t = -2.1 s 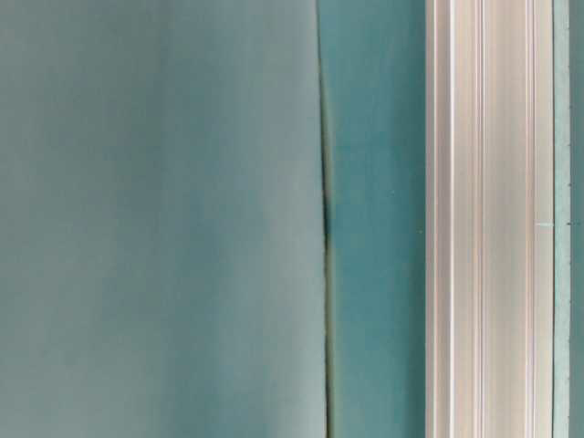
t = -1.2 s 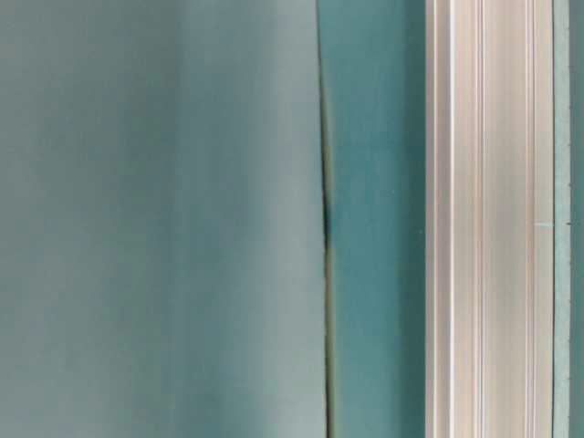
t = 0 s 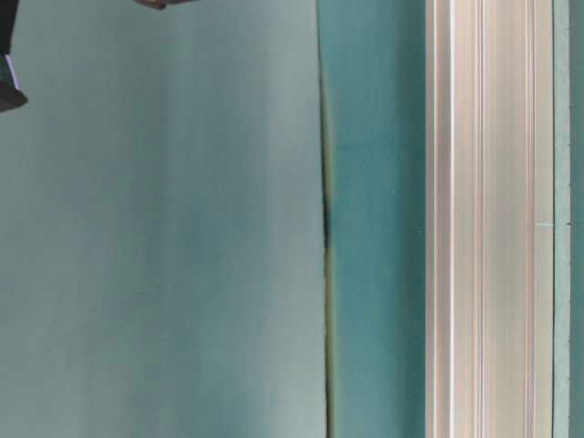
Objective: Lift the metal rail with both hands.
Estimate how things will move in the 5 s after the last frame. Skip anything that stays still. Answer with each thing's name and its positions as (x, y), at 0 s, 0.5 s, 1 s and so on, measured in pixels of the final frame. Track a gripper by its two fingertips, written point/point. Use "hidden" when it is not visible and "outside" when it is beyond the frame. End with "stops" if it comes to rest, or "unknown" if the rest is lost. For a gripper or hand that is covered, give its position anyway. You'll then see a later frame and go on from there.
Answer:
aluminium rail: (490, 222) (490, 222) (490, 222) (490, 222) (490, 222) (490, 222) (483, 221) (437, 219) (295, 220) (164, 226) (29, 226)
left gripper: outside outside outside (476, 436)/(428, 431) (543, 436)/(479, 424) (545, 436)/(492, 426) (525, 436)/(487, 429) (466, 436)/(430, 430) (345, 436)/(315, 436) outside outside
right gripper: (306, 0)/(278, 0) (348, 0)/(314, 20) (408, 0)/(366, 32) (489, 0)/(437, 35) (549, 0)/(488, 34) (551, 0)/(498, 25) (540, 0)/(502, 15) (498, 0)/(461, 11) (344, 0)/(321, 2) (239, 0)/(224, 0) outside

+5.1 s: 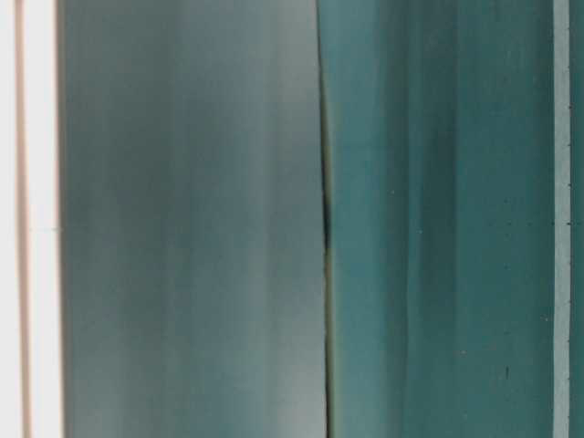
aluminium rail: (0, 226) hidden hidden hidden hidden hidden (307, 219) (379, 219) (452, 220) (485, 222) (488, 222)
left gripper: outside outside outside outside outside outside (344, 433)/(315, 424) (420, 434)/(387, 425) (496, 435)/(461, 425) (530, 436)/(494, 427) (536, 436)/(497, 427)
right gripper: outside outside outside outside outside outside (349, 0)/(324, 11) (424, 1)/(395, 14) (500, 2)/(466, 17) (535, 5)/(498, 20) (538, 5)/(500, 20)

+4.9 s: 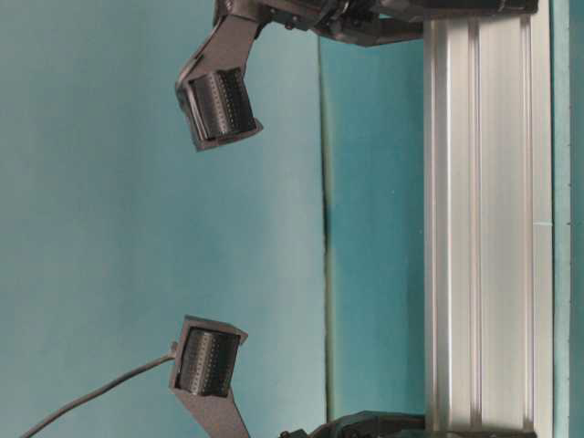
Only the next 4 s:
left gripper: (536, 436)/(497, 427) (537, 436)/(496, 427) (459, 436)/(421, 427) (381, 436)/(346, 428) (306, 436)/(274, 428) outside outside outside outside
right gripper: (537, 5)/(500, 20) (538, 7)/(499, 22) (470, 18)/(434, 33) (402, 29)/(370, 45) (332, 40)/(304, 55) (203, 39)/(187, 49) (106, 38)/(98, 45) outside outside

